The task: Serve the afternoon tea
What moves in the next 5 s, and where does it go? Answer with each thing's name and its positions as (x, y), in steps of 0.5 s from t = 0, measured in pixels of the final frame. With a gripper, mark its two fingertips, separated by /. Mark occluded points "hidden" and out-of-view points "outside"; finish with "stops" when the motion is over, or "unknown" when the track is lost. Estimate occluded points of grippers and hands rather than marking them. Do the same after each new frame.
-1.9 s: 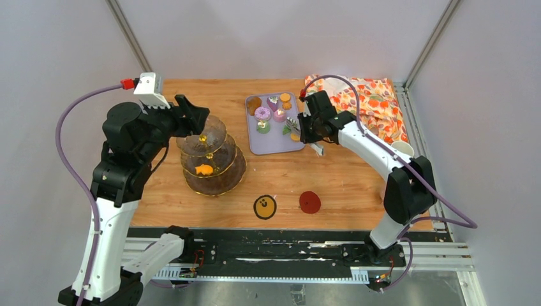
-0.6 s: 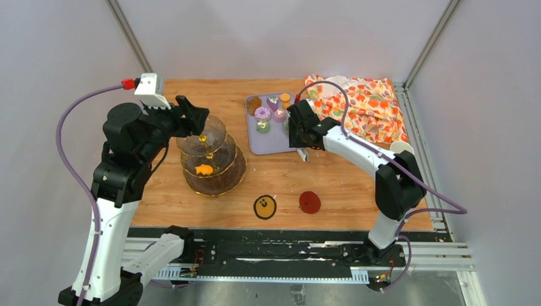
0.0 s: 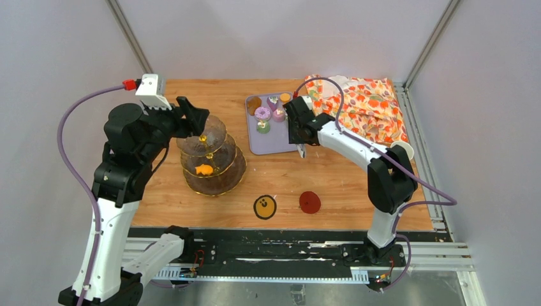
metal serving tongs: (295, 134) (295, 135) (299, 137) (307, 137) (289, 152) (265, 156) (255, 156) (270, 155) (302, 154) (319, 153) (314, 152)
green cake slice: hidden hidden (291, 118) (286, 109) (252, 130) (229, 146) (222, 149) (221, 152) stops
robot's right gripper: (293, 140)/(301, 139) (294, 140)/(300, 139) (298, 140)/(304, 140) (304, 137)/(311, 135) (287, 154)/(292, 150) (265, 161)/(270, 157) (254, 161)/(259, 157) (253, 159)/(260, 153) (296, 144)/(303, 141) (315, 158)/(324, 155) (309, 155)/(318, 152)

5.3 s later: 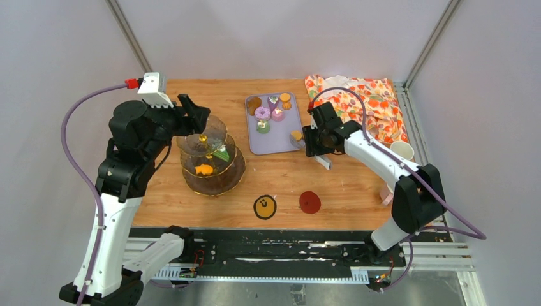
metal serving tongs: (312, 151) (306, 149) (304, 149) (304, 146) (304, 137) (279, 125) (259, 124) (243, 133) (244, 133) (270, 126) (283, 123)
round orange biscuit: (296, 135) (294, 134) (293, 134) (292, 130) (289, 122) (253, 106) (228, 107) (212, 120) (206, 127) stops
robot's left gripper: (187, 109)/(209, 108) (186, 108)/(207, 108) (185, 108)/(206, 108) (185, 108)/(206, 108) (184, 108)/(206, 108) (179, 106)/(201, 105) (170, 109)/(192, 107) stops
robot's right gripper: (308, 153)/(318, 152) (303, 150)/(312, 148) (301, 152)/(311, 149) (302, 152)/(310, 149) (302, 137)/(311, 135) (284, 122)/(293, 117) (247, 135)/(254, 129) (239, 140)/(246, 133) (239, 139)/(245, 132) (265, 124)/(270, 120) (285, 131)/(289, 129)

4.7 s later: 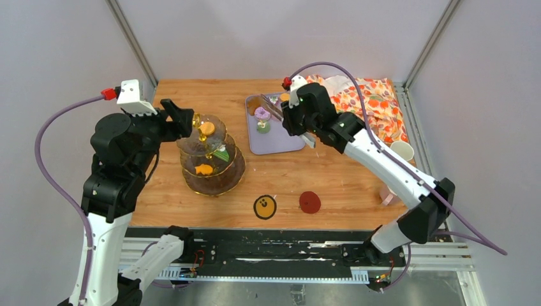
metal serving tongs: (287, 122) (280, 123) (271, 116) (278, 128) (286, 135) (291, 138) (301, 146) (312, 152) (313, 156) (308, 154) (303, 149)
purple donut: (263, 113) (263, 113) (262, 114) (267, 122) (272, 129) (274, 129) (283, 130) (288, 131) (288, 131) (287, 129) (284, 124)
green cupcake: (263, 127) (263, 127) (263, 127) (263, 134) (264, 139) stops
robot's right gripper: (284, 124)/(289, 121) (278, 127)/(283, 125) (267, 113)/(271, 112) (275, 132)/(279, 131) (287, 140)/(292, 139) (288, 142)/(292, 140) (303, 152)/(307, 150) (312, 154)/(317, 153) (311, 160)/(318, 157) (306, 160)/(315, 156) (301, 153)/(310, 150)

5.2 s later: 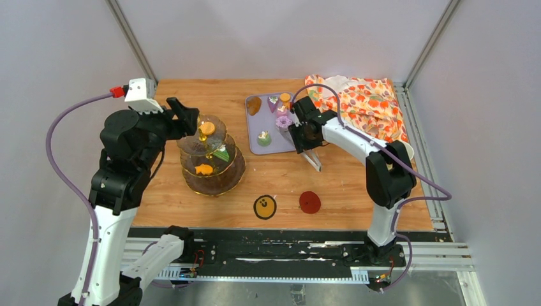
metal serving tongs: (301, 148) (301, 146) (304, 146) (308, 141) (285, 139) (269, 149) (260, 152) (258, 152) (266, 147) (293, 135) (304, 128)
purple donut: (283, 122) (283, 120) (285, 121) (278, 109) (241, 108) (219, 127) (208, 136) (209, 140) stops
robot's right gripper: (299, 152)/(309, 148) (300, 148)/(307, 146) (304, 149)/(309, 147) (311, 144)/(317, 141) (282, 145)/(286, 140) (264, 158)/(267, 152) (262, 159)/(265, 153) (258, 160)/(264, 150) (262, 156)/(268, 145) (292, 133)/(296, 129) (300, 133)/(305, 131)

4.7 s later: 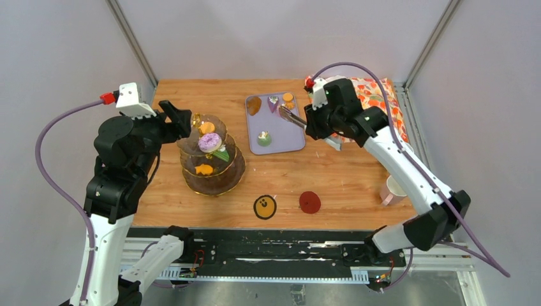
metal serving tongs: (309, 128) (300, 128) (298, 130) (293, 125) (294, 127) (305, 137) (307, 139) stops
green cake slice: (221, 154) (221, 154) (221, 154) (221, 154) (221, 154) (221, 154) (218, 151) (213, 146) (209, 141) stops
round orange biscuit: (207, 128) (207, 128) (207, 128) (207, 128) (207, 128) (207, 128) (202, 127) (197, 126) hidden (189, 124) hidden
purple donut: (210, 143) (210, 143) (210, 143) (210, 143) (210, 143) (210, 143) (207, 141) (203, 135) (201, 129) stops
pink cupcake: (282, 109) (282, 109) (281, 109) (280, 108) (280, 109) (287, 115) (289, 115) (290, 116) (290, 118) stops
robot's left gripper: (167, 113)/(190, 109) (166, 113)/(189, 109) (166, 112)/(189, 108) (166, 112)/(189, 108) (171, 113)/(195, 111) (185, 117)/(208, 117) (193, 121)/(195, 121) (181, 118)/(182, 118) (173, 119)/(190, 108) (162, 107)/(194, 104) (170, 103)/(200, 112)
robot's right gripper: (306, 132)/(311, 129) (299, 133)/(305, 130) (297, 134)/(306, 131) (292, 129)/(299, 127) (296, 131)/(299, 130) (305, 140)/(309, 139) (306, 141)/(310, 140) stops

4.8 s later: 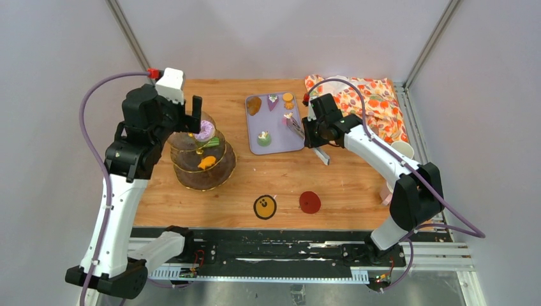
three-tier glass cake stand: (202, 152) (202, 152) (202, 152) (202, 152) (201, 151) (200, 152) (200, 152) (203, 153) (208, 144) (203, 132) (203, 123)
green cake slice: (210, 141) (210, 141) (210, 141) (210, 142) (210, 144) (208, 148) (209, 150) (212, 146) (215, 135) (208, 121) (207, 112)
purple donut: (204, 130) (203, 129) (203, 130) (203, 131) (202, 133) (196, 138) (197, 139) (202, 135) (207, 125) hidden hidden
orange fish-shaped pastry: (206, 161) (206, 161) (206, 162) (206, 162) (203, 164) (193, 165) (192, 165) (201, 166) (210, 156) (207, 141) (208, 130)
robot's left gripper: (168, 105)/(199, 111) (172, 101)/(199, 110) (175, 107)/(198, 114) (183, 111)/(197, 116) (181, 111)/(189, 112) (170, 109)/(181, 108) (179, 112)/(195, 111) (187, 111)/(187, 111) (185, 105)/(186, 105) (173, 101)/(173, 101) (170, 98)/(180, 81)

